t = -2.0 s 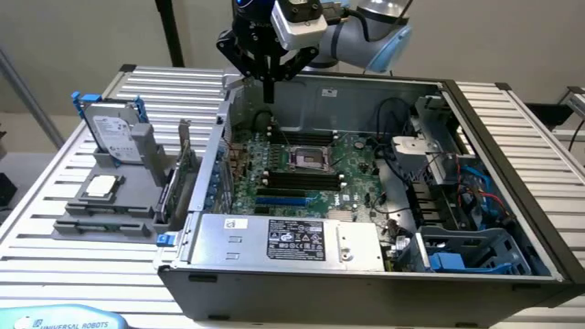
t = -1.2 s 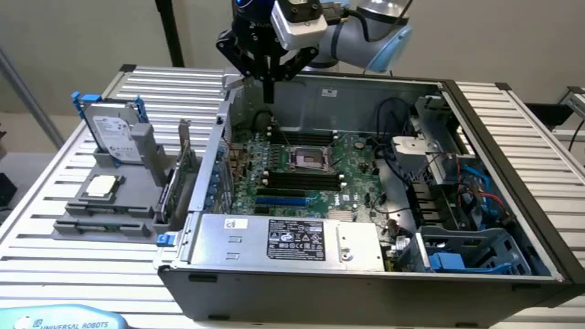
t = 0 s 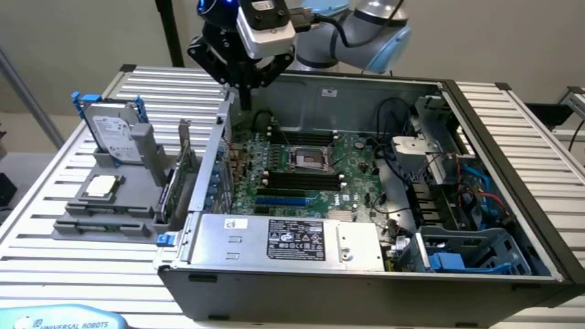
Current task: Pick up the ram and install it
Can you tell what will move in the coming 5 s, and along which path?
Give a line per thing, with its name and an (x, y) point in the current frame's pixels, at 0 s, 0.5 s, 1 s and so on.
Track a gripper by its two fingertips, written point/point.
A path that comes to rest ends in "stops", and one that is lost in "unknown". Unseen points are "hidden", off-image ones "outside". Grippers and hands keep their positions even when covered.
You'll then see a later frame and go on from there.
gripper: (249, 105)/(249, 105) (232, 107)/(232, 107) (216, 109)/(215, 109) (198, 110)/(198, 110) (181, 112)/(181, 112) (163, 113)/(163, 113) (145, 115)/(145, 115) (127, 116)/(126, 116) (108, 118)/(107, 118) (89, 120)/(89, 120) (72, 121)/(71, 121)

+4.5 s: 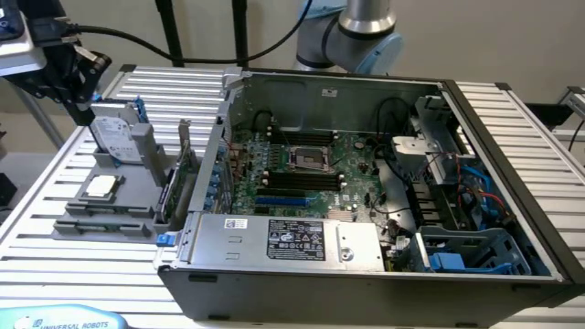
gripper: (89, 120)/(89, 120) (72, 121)/(71, 121) (62, 123)/(62, 123) (56, 124)/(55, 124) stops

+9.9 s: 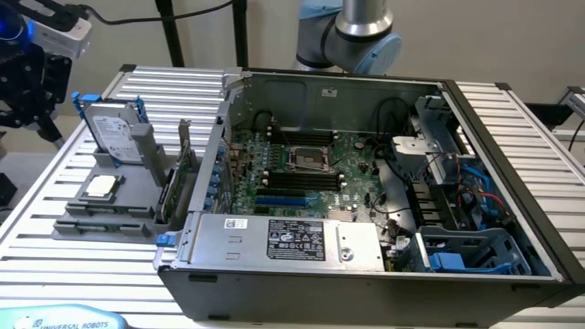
gripper: (53, 135)/(52, 136) (53, 136)/(52, 137) (53, 138)/(52, 138) (53, 139)/(53, 140) (54, 141)/(54, 142) (58, 146)/(58, 146) (62, 152)/(62, 153) (65, 157)/(64, 158) (71, 158)/(63, 169) (75, 161)/(64, 175) (78, 166)/(67, 180)

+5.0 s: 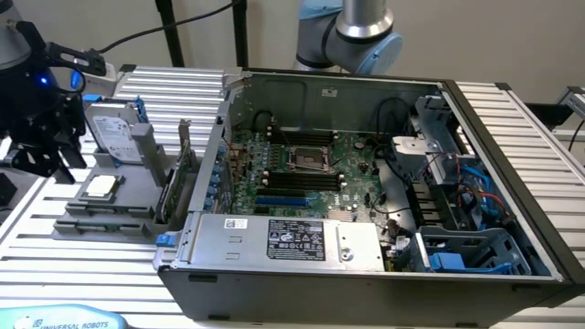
gripper: (78, 166)/(67, 180) (80, 171)/(70, 185) (83, 175)/(73, 190) (85, 180)/(75, 194) (87, 185)/(78, 199) (89, 190)/(80, 204) (91, 195)/(82, 210) (94, 200)/(85, 215) (97, 205)/(89, 220) (101, 209)/(93, 224) (103, 213)/(95, 227)

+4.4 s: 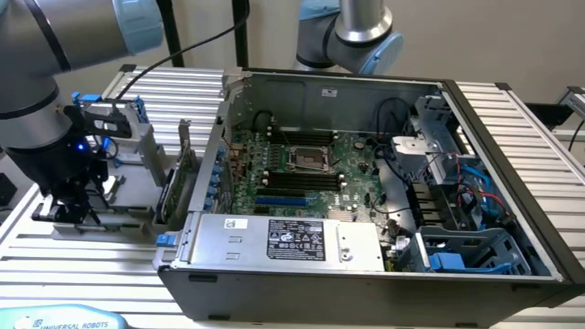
gripper: (100, 209)/(92, 223) (103, 212)/(95, 227) (105, 215)/(97, 229) (107, 216)/(99, 230) (107, 218)/(100, 232) (107, 219)/(100, 233) (107, 219)/(100, 233) (108, 219)/(101, 233) (107, 219)/(101, 233) (106, 222)/(101, 232) (104, 224)/(101, 230)

